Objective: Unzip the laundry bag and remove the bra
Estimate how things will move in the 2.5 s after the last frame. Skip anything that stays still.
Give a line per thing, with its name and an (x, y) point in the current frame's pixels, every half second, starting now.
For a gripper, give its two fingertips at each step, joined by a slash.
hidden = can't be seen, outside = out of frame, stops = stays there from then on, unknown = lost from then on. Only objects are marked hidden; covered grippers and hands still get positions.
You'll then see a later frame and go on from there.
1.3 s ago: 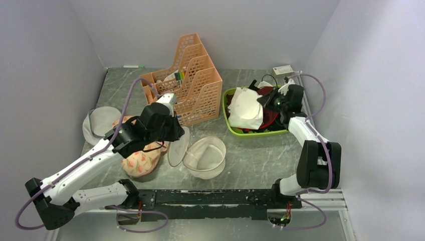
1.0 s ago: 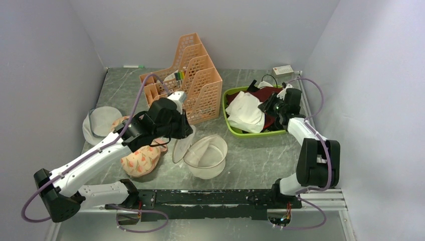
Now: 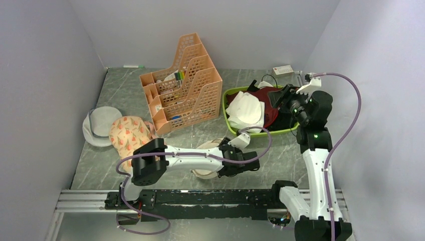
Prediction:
robot's left gripper: (217, 149)/(222, 153) (221, 152)/(235, 164) (216, 153)/(227, 160) (212, 160)/(222, 162) (197, 124)/(206, 127) (120, 77)/(140, 76)
robot's right gripper: (269, 92)/(279, 94) (272, 87)/(283, 88) (262, 90)/(275, 88) (237, 102)/(248, 97) (229, 99)/(246, 94) (264, 94)/(290, 92)

